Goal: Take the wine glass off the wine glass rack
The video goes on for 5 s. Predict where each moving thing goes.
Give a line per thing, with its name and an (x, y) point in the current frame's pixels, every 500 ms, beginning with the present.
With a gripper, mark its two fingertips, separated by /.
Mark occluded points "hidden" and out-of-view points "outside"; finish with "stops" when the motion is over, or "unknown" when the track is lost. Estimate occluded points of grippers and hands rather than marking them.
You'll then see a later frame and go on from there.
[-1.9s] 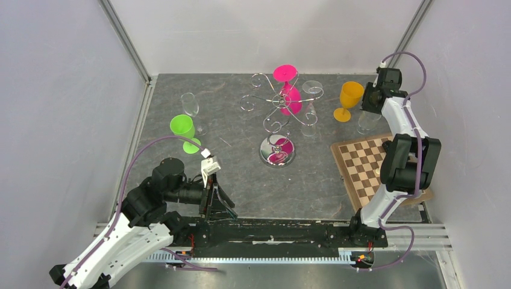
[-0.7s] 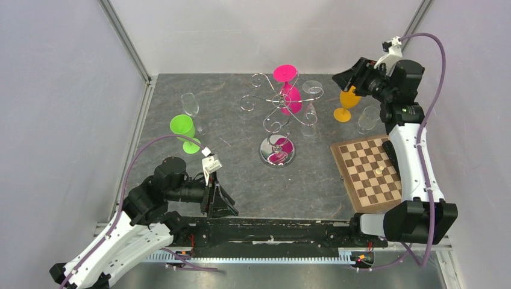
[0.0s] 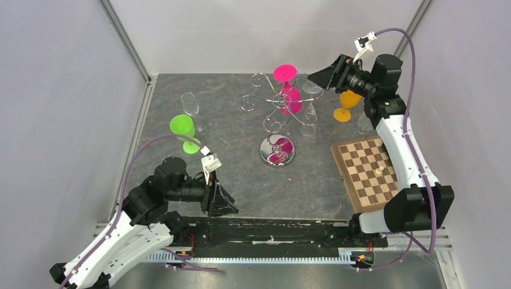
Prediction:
clear champagne flute: (310, 112) (310, 112) (310, 111) (310, 109) (312, 105) (320, 98) (321, 93) stops
robot's right gripper: (310, 77)/(319, 78) (308, 76)/(317, 77) (309, 78)/(318, 80) (308, 81)/(315, 81) (310, 81)/(315, 81) (310, 85)/(313, 85) (311, 88)/(311, 88) (313, 83)/(313, 83) (320, 81)/(320, 81) (320, 84)/(320, 84) (325, 83)/(325, 83)

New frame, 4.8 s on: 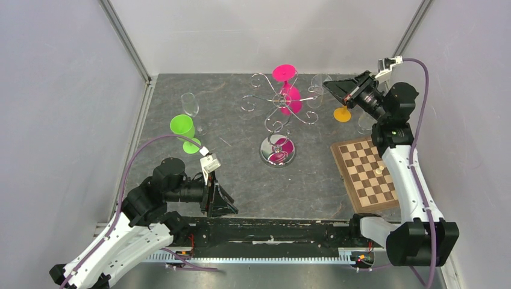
clear champagne flute: (317, 92) (317, 94) (313, 100) (313, 97) (313, 92) (317, 88) (331, 94) (345, 101) (346, 100) (330, 92) (302, 96)
robot's left gripper: (234, 201)/(238, 209) (234, 201)/(238, 209) (234, 201)/(238, 209) (235, 201)/(238, 209) (235, 201)/(238, 209) (235, 201)/(238, 209) (235, 201)/(239, 209) (236, 200)/(241, 210) (237, 200)/(243, 210) (237, 200)/(244, 207) (240, 191)/(246, 198)
robot's right gripper: (325, 83)/(325, 83) (324, 84)/(324, 84) (321, 90)/(321, 90) (311, 84)/(311, 84) (310, 77)/(310, 78) (318, 74)/(318, 74) (336, 82)/(336, 82) (342, 99)/(342, 99) (335, 111)/(335, 111) (319, 117)/(319, 117) (303, 126)/(303, 126)

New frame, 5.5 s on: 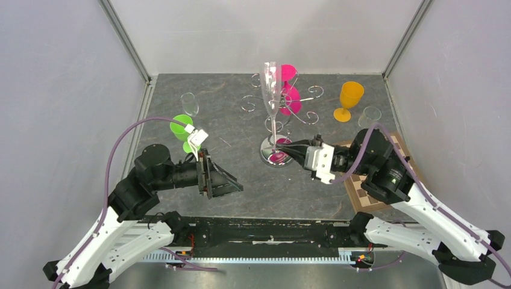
clear champagne flute: (272, 103) (247, 126) (226, 140) (218, 146) (214, 150) (220, 149) (232, 155) (244, 167) (251, 180) (251, 186) (249, 188)
robot's left gripper: (238, 179)/(243, 185) (225, 171)/(232, 176) (222, 173)/(228, 177) (223, 175)/(228, 179) (227, 174)/(227, 174) (232, 174)/(232, 174) (238, 178)/(238, 178) (243, 195)/(243, 195) (242, 206)/(242, 206) (241, 211)/(241, 211) (239, 214)/(239, 214)
robot's right gripper: (276, 145)/(276, 145) (256, 172)/(256, 172) (234, 187)/(234, 187) (225, 193)/(225, 193) (221, 195)/(221, 195) (224, 195)/(226, 184) (245, 191)/(249, 172) (263, 158)/(272, 141) (265, 142)/(274, 123) (270, 157)/(273, 139) (276, 177)/(276, 157)

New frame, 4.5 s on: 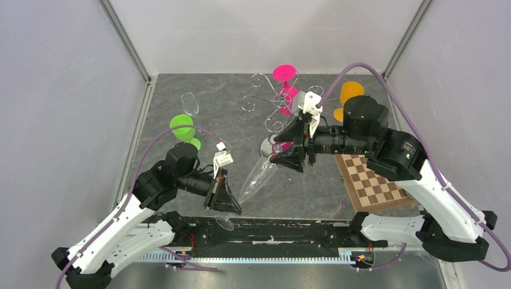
clear champagne flute: (251, 186) (249, 188) (249, 189) (249, 190) (249, 191) (252, 192) (270, 187) (297, 166) (318, 145) (339, 126) (342, 121)
robot's left gripper: (241, 211)/(241, 211) (239, 214)/(239, 214) (238, 214)/(238, 214) (238, 215)/(238, 215) (238, 214)/(238, 214) (242, 202)/(241, 212) (240, 187)/(244, 196) (236, 187)/(241, 194) (229, 186)/(235, 192) (226, 186)/(231, 193) (225, 186)/(231, 193)
robot's right gripper: (270, 158)/(274, 140) (276, 177)/(275, 158) (275, 187)/(270, 168) (269, 186)/(266, 177) (267, 184)/(267, 184) (268, 188)/(268, 188) (284, 187)/(284, 187) (305, 169)/(305, 168) (321, 144)/(322, 144) (344, 120)/(344, 120) (343, 116)/(343, 116)

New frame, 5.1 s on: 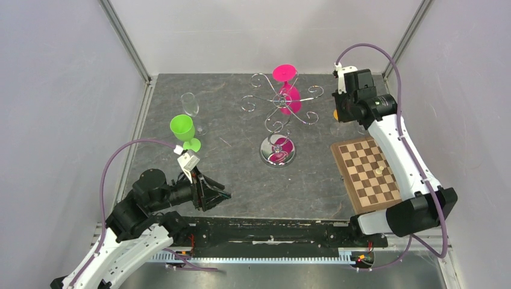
robot's right gripper: (343, 115)/(343, 115) (343, 109)/(343, 109) (342, 110)/(343, 110) (342, 109)/(343, 109) (340, 110)/(345, 109) (339, 100)/(350, 98) (343, 75)/(359, 74) (313, 68)/(333, 63) (275, 89)/(299, 81) (268, 94)/(295, 89) (269, 95)/(291, 92)

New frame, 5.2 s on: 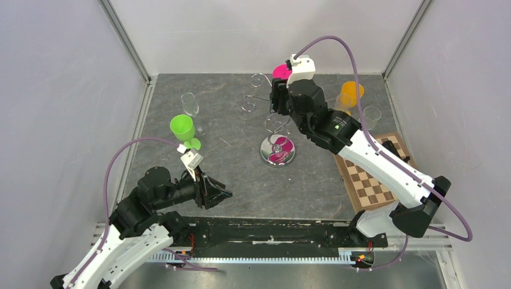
pink wine glass: (288, 90) (288, 90) (285, 90) (274, 93) (258, 100) (250, 104) stops
robot's left gripper: (226, 186)/(232, 192) (226, 186)/(232, 192) (226, 186)/(232, 192) (226, 186)/(232, 192) (226, 186)/(232, 192) (227, 186)/(233, 191) (227, 179)/(234, 184) (222, 165)/(230, 168) (220, 138)/(230, 139) (219, 110)/(229, 107) (225, 107)/(230, 101)
robot's right gripper: (272, 94)/(289, 92) (277, 92)/(284, 91) (281, 94)/(282, 94) (280, 98)/(281, 97) (273, 103)/(274, 103) (276, 104)/(276, 103) (273, 107)/(276, 102) (278, 108)/(298, 86) (288, 108)/(310, 88) (302, 114)/(326, 94) (313, 121)/(338, 101)

